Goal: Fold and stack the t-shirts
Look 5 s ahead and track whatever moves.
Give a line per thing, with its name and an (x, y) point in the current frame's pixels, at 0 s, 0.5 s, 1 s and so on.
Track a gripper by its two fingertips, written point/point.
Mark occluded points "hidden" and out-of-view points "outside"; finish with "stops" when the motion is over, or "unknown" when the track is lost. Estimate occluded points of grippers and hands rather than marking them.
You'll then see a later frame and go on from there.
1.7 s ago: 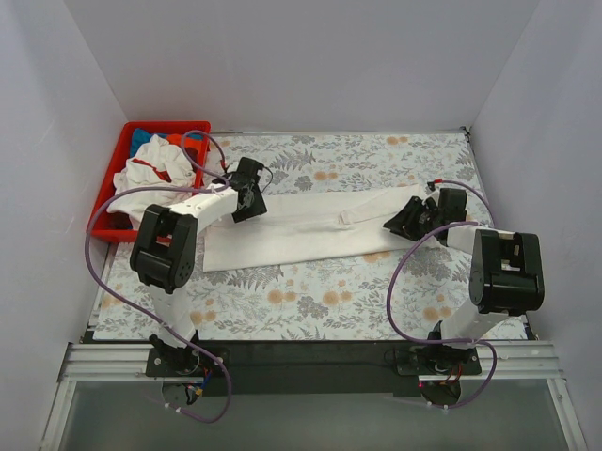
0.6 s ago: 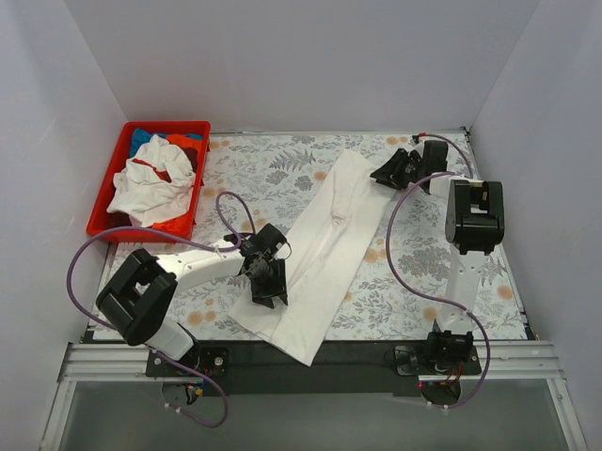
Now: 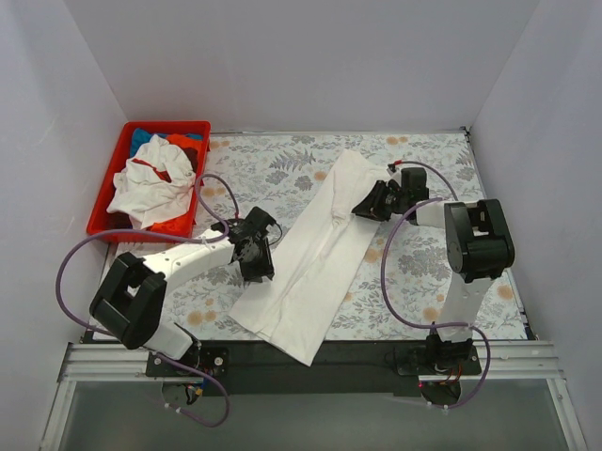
white t-shirt with black print: (318, 256) (327, 239) (329, 236) (329, 236) (329, 236) (329, 236) (329, 236) (329, 236) (329, 236) (329, 236) (334, 237)
robot's left gripper: (262, 281)/(271, 278) (280, 284)/(289, 281) (284, 281)/(295, 278) (255, 281)/(274, 276) (259, 265)/(278, 263) (265, 273)/(279, 272) (270, 272)/(280, 272) (272, 272)/(280, 271) (271, 272)/(280, 271) (266, 288)/(278, 286) (277, 307)/(289, 306)
robot's right gripper: (354, 210)/(356, 211) (352, 181)/(355, 183) (360, 184)/(365, 187) (323, 256)/(332, 258) (308, 270)/(318, 273) (302, 272)/(312, 276) (299, 272)/(308, 275) (300, 265)/(306, 267) (302, 274)/(307, 275) (322, 267)/(328, 268) (349, 258)/(355, 260)

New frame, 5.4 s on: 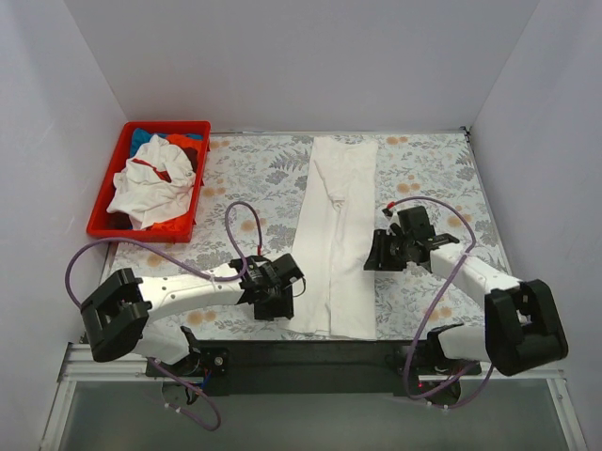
white t-shirt with black print: (337, 239) (337, 239) (337, 239) (337, 239) (337, 239) (337, 239) (337, 239) (336, 240) (332, 244) (329, 232) (331, 223)
robot's left gripper: (273, 319)/(289, 317) (269, 322)/(291, 319) (272, 321)/(294, 318) (273, 322)/(294, 319) (274, 323)/(292, 321) (272, 318)/(287, 316) (272, 324)/(285, 323) (282, 325)/(285, 325) (278, 347)/(281, 347) (286, 267)/(289, 266) (288, 234)/(291, 234)
robot's right gripper: (364, 267)/(374, 268) (372, 320)/(385, 321) (371, 330)/(380, 331) (371, 332)/(371, 332) (371, 332)/(371, 332) (371, 332)/(371, 332) (371, 332)/(371, 332) (371, 334)/(371, 334) (372, 341)/(372, 341) (368, 273)/(368, 273) (378, 242)/(378, 242)

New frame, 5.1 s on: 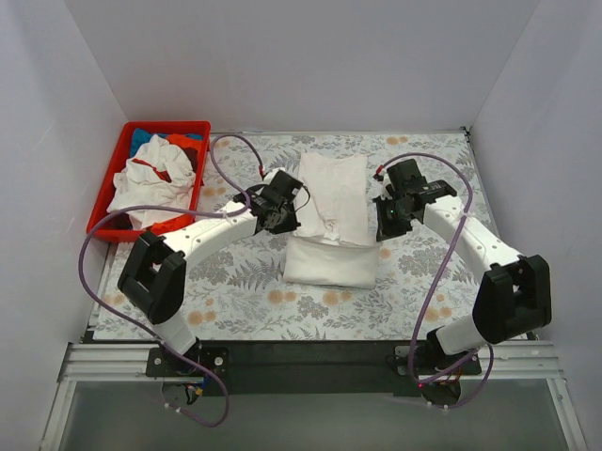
white t-shirt with black print: (331, 222) (331, 218) (331, 218) (331, 219) (332, 219) (332, 220) (330, 220) (328, 221) (324, 226) (320, 230) (319, 232)
robot's left gripper: (290, 228)/(292, 227) (288, 218)/(291, 217) (282, 216)/(294, 214) (297, 231)/(311, 230) (292, 261)/(304, 261) (290, 263)/(302, 262) (287, 267)/(299, 265) (286, 269)/(298, 267) (282, 275)/(294, 272) (275, 282)/(287, 280) (270, 288)/(282, 285)
robot's right gripper: (378, 238)/(378, 238) (373, 224)/(373, 224) (367, 222)/(374, 222) (358, 226)/(361, 225) (346, 236)/(348, 236) (337, 188)/(341, 188) (304, 234)/(307, 234) (314, 205)/(316, 206) (340, 229)/(342, 230) (339, 238)/(341, 239) (341, 290)/(343, 291)

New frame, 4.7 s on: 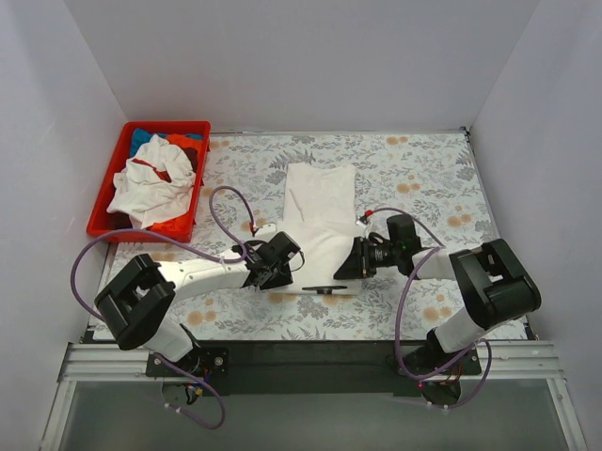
white t-shirt with black print: (320, 230) (318, 234) (318, 235) (318, 235) (317, 236) (316, 237) (316, 237) (311, 244) (314, 276) (317, 270) (318, 251)
robot's left gripper: (275, 283)/(287, 280) (265, 289)/(281, 284) (256, 294)/(278, 288) (267, 294)/(278, 291) (276, 295)/(278, 295) (276, 297)/(279, 296) (276, 297)/(278, 296) (275, 299)/(278, 298) (268, 348)/(271, 347) (274, 285)/(277, 284) (273, 237)/(276, 236)
robot's right gripper: (334, 274)/(336, 275) (344, 285)/(348, 285) (361, 277)/(378, 275) (361, 289)/(378, 287) (354, 298)/(370, 295) (354, 297)/(366, 295) (355, 298)/(362, 297) (355, 298)/(355, 298) (360, 352)/(360, 352) (356, 289)/(356, 289) (361, 250)/(361, 250)

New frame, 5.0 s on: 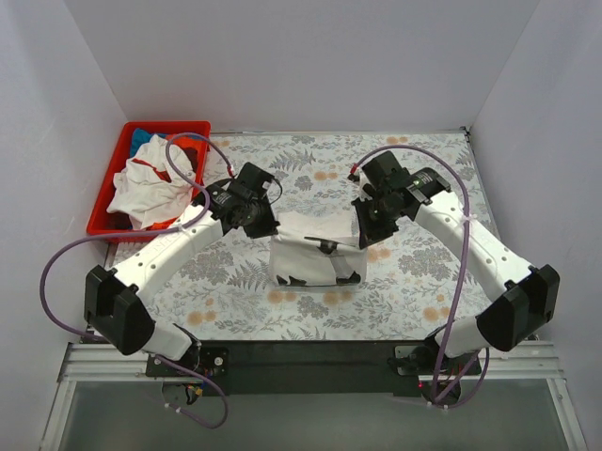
white t-shirt with black print: (318, 250) (317, 245) stops
robot's left gripper: (273, 233)/(276, 231) (276, 215)/(278, 214) (279, 214)/(282, 213) (261, 213)/(277, 206) (292, 212)/(299, 209) (288, 201)/(293, 197) (288, 194)/(298, 189) (283, 259)/(288, 255) (282, 248)/(289, 244) (303, 269)/(309, 266) (275, 258)/(289, 252)
robot's right gripper: (362, 245)/(362, 245) (360, 227)/(360, 227) (356, 225)/(356, 225) (358, 212)/(366, 211) (335, 219)/(340, 219) (342, 204)/(345, 206) (338, 212)/(341, 213) (337, 268)/(339, 269) (339, 249)/(342, 250) (339, 249)/(341, 252) (347, 241)/(353, 243)

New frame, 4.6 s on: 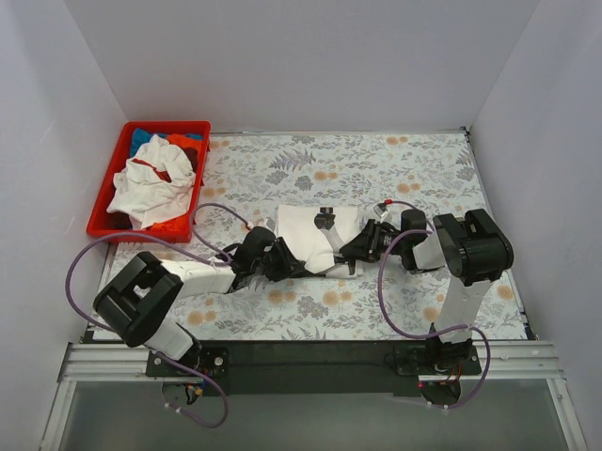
white t-shirt with black print: (318, 241) (317, 241) (316, 241) (316, 239) (315, 238) (369, 194) (418, 164) (420, 162) (424, 162) (430, 160) (437, 157)
robot's left gripper: (298, 271)/(304, 268) (265, 238)/(285, 231) (232, 216)/(260, 211) (221, 217)/(249, 213) (219, 217)/(247, 213) (216, 217)/(242, 211) (217, 224)/(244, 220) (218, 225)/(244, 221) (218, 224)/(245, 220) (219, 226)/(245, 222) (220, 233)/(245, 231)
robot's right gripper: (340, 249)/(343, 252) (353, 236)/(364, 239) (361, 251)/(380, 255) (346, 251)/(363, 254) (349, 245)/(349, 245) (402, 197)/(402, 197) (453, 158)/(463, 157) (408, 158)/(421, 156) (385, 177)/(396, 174) (402, 172)/(402, 172) (419, 163)/(419, 163)

